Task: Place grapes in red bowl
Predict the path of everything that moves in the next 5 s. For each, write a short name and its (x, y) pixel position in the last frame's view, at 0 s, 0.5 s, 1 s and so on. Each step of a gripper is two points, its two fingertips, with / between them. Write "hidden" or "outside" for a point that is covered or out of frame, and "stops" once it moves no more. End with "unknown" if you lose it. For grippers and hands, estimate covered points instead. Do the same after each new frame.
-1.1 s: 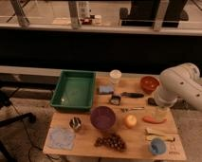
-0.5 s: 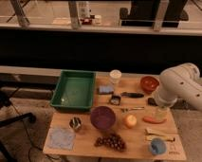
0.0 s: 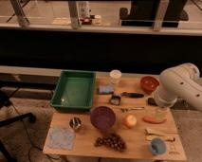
robot's right gripper: (158, 119)/(152, 96) (158, 119)/(152, 96) (158, 119)/(152, 96) (158, 122)/(151, 98) (156, 129)/(148, 105) (153, 137)/(144, 112) (147, 143)/(137, 118) (144, 149)/(134, 123) (141, 154)/(130, 127) (139, 158)/(128, 131) (139, 160)/(127, 134)

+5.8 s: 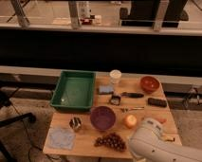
bunch of dark red grapes: (111, 142) (111, 142) (111, 142) (111, 142) (111, 142) (111, 142) (111, 143) (112, 145) (112, 143) (114, 135) (120, 130)
robot's right gripper: outside/(126, 137) outside/(123, 136) (130, 160)/(119, 135) (128, 157)/(118, 131) (123, 155)/(115, 130) (119, 153)/(113, 128) (117, 152)/(113, 135) (115, 145)/(115, 142) (116, 143)/(115, 140) (120, 134)/(119, 131) (126, 126)/(125, 124)

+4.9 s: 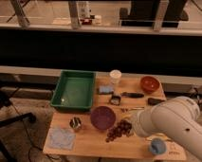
bunch of dark red grapes: (120, 130) (120, 128) (121, 124) (123, 120) (125, 115) (127, 111) (129, 106) (131, 102) (133, 100) (137, 100) (140, 100)
robot's right gripper: (126, 127)/(125, 124) (124, 125)/(123, 123) (122, 118)/(121, 116) (121, 114)/(120, 111) (123, 107)/(122, 105) (126, 101)/(125, 99) (131, 98)/(130, 96) (135, 99)/(135, 97) (139, 99)/(138, 97) (142, 98)/(142, 96) (145, 98)/(145, 96)

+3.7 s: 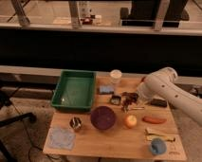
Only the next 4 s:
bunch of dark red grapes: (131, 100) (135, 100) (138, 100) (142, 99) (145, 99) (149, 99) (152, 99) (155, 98) (154, 97)
robot's right gripper: (136, 98)/(135, 96) (139, 98)/(139, 96) (144, 98)/(143, 96) (147, 98)/(147, 96) (150, 98)/(149, 96) (152, 98)/(152, 96) (156, 98)/(155, 96) (160, 97)/(160, 95) (161, 97)/(161, 95)

